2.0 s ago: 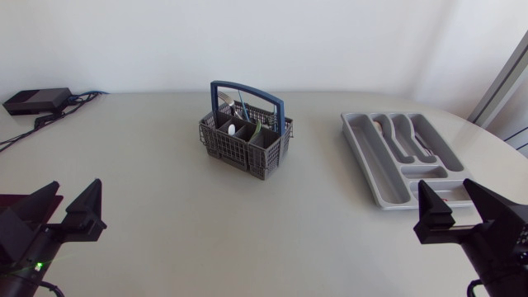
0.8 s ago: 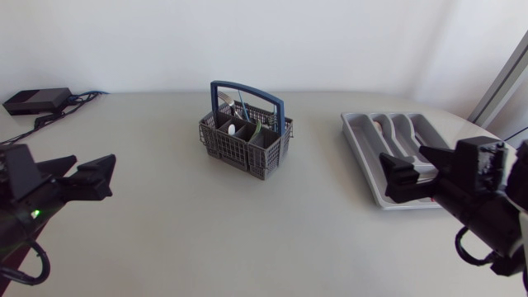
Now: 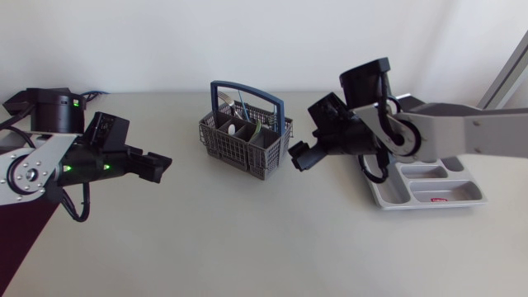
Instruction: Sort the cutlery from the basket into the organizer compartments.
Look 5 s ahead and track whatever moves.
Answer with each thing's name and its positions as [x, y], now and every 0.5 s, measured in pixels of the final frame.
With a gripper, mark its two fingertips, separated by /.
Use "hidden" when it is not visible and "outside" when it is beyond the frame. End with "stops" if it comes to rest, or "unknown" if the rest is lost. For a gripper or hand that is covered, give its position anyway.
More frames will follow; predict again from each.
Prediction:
gray cutlery basket with blue handle: [247, 137] [247, 137] [246, 139] [266, 170] [271, 176] stops
white plastic spoon: [232, 138] [232, 138] [232, 139] [254, 175] [259, 181] [261, 182] [263, 182] stops
green plastic spoon: [254, 136] [254, 136] [254, 138] [280, 171] [285, 177] stops
robot's left gripper: [144, 157]/[174, 167] [146, 153]/[175, 165] [149, 153]/[178, 165] [150, 154]/[178, 167] [174, 163]/[195, 174] [209, 158]/[215, 162] [222, 170]/[226, 174] [216, 185]/[220, 190] [201, 177]/[208, 186] [195, 175]/[205, 188] [227, 180]/[239, 192]
robot's right gripper: [288, 153]/[315, 135] [271, 116]/[289, 106] [272, 118]/[276, 115] [303, 149]/[307, 145] [330, 157]/[350, 140] [335, 186]/[336, 185] [321, 191]/[322, 191] [316, 180]/[317, 179] [332, 170]/[341, 162] [331, 186]/[348, 170] [335, 194]/[354, 175]

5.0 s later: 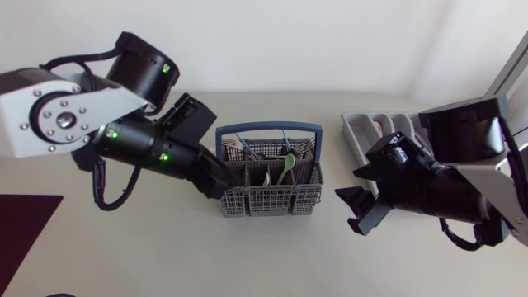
white plastic spoon: [266, 184] [266, 184] hidden hidden hidden [266, 181] [262, 170] [269, 150] [282, 147] [302, 172] [322, 197]
robot's left gripper: [227, 180]/[239, 192] [249, 183]/[264, 192] [261, 186]/[277, 195] [260, 182]/[277, 190] [263, 184]/[272, 189] [266, 182]/[269, 183] [266, 168]/[267, 168] [267, 131]/[267, 131] [289, 162]/[289, 162] [319, 206]/[319, 206] [325, 208]/[325, 208]
robot's right gripper: [335, 194]/[354, 175] [337, 199]/[357, 179] [337, 205]/[356, 185] [336, 205]/[355, 185] [336, 206]/[355, 186] [336, 206]/[355, 186] [335, 207]/[354, 187] [331, 208]/[353, 182] [324, 217]/[344, 177] [320, 222]/[333, 182] [315, 212]/[319, 200]

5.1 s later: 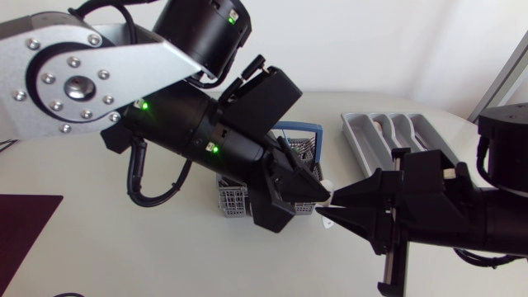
white plastic spoon: [326, 202] [328, 210] [383, 190] [429, 187] [430, 191] [430, 195] [431, 198] stops
robot's left gripper: [325, 208]/[325, 208] [314, 184]/[324, 199] [283, 150]/[306, 189] [287, 160]/[300, 202] [289, 159]/[300, 202] [292, 157]/[302, 201] [294, 159]/[302, 203] [296, 158]/[297, 201] [300, 155]/[291, 190] [296, 157]/[285, 182] [296, 151]/[286, 168]
robot's right gripper: [314, 212]/[317, 202] [317, 217]/[318, 217] [372, 195]/[372, 194] [419, 189]/[419, 188] [447, 181]/[447, 181] [451, 186]/[452, 185] [440, 200]/[444, 191] [441, 193]/[456, 167] [410, 199]/[426, 169] [381, 212]/[398, 178] [378, 225]/[395, 190]

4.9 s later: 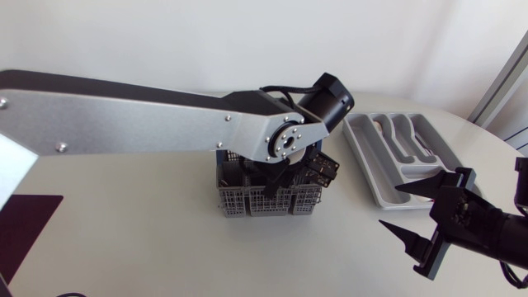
robot's left gripper: [295, 155]/[285, 173] [292, 154]/[284, 168] [285, 160]/[280, 172] [285, 160]/[280, 174] [289, 155]/[284, 170] [290, 149]/[285, 166] [287, 151]/[282, 168] [287, 157]/[283, 172] [280, 172]/[276, 185] [275, 176]/[272, 185] [272, 178]/[272, 179]
robot's right gripper: [377, 224]/[394, 189] [378, 226]/[396, 191] [378, 230]/[395, 194] [377, 233]/[395, 197] [377, 234]/[395, 198] stops

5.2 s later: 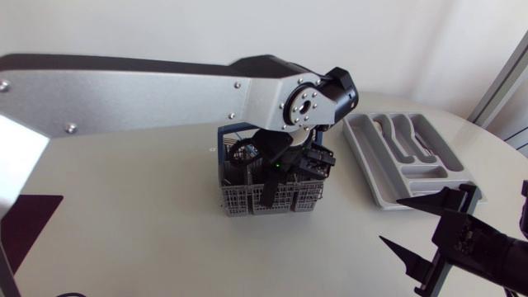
green plastic spoon: hidden [287, 163] [304, 168] [345, 174] [350, 172] [349, 173] [350, 173] [362, 177] [388, 186] [422, 189] [448, 184]
robot's left gripper: [273, 175]/[272, 176] [272, 149]/[271, 151] [287, 176]/[287, 178] [329, 172]/[330, 174] [334, 174]/[335, 175] [336, 178]/[337, 178] [334, 176]/[339, 180] [315, 153]/[336, 167] [284, 84]/[310, 98] [266, 72]/[291, 90] [252, 66]/[282, 90]
robot's right gripper: [378, 240]/[396, 203] [371, 247]/[388, 208] [367, 234]/[390, 194] [350, 209]/[373, 174] [338, 182]/[348, 168] [336, 171]/[339, 166] [335, 172]/[337, 170] [340, 177]/[341, 175] [374, 184]/[375, 182] [407, 196]/[408, 195] [441, 188]/[442, 186]

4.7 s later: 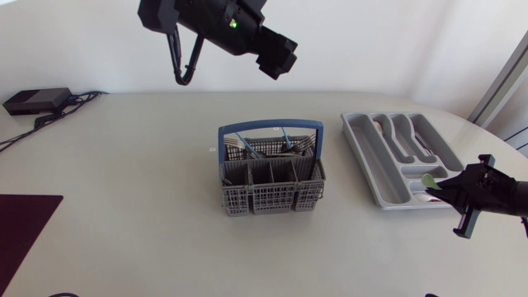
green plastic spoon: [436, 187] [456, 182] [442, 191] stops
robot's left gripper: [262, 58]/[291, 77] [245, 76]/[276, 103] [223, 98]/[248, 135] [219, 145]/[227, 187] [214, 148]/[219, 184] [196, 161]/[203, 194] [194, 166]/[204, 195] [200, 179]/[210, 205] [198, 192]/[209, 216] [198, 185]/[210, 208] [200, 188]/[211, 211]
robot's right gripper: [424, 193]/[424, 191] [444, 187]/[444, 185] [437, 197]/[437, 192] [439, 201]/[443, 175] [435, 201]/[446, 167] [362, 188]/[374, 150] [289, 173]/[306, 143] [244, 174]/[266, 150] [227, 181]/[248, 161] [225, 182]/[241, 167] [224, 183]/[238, 169]

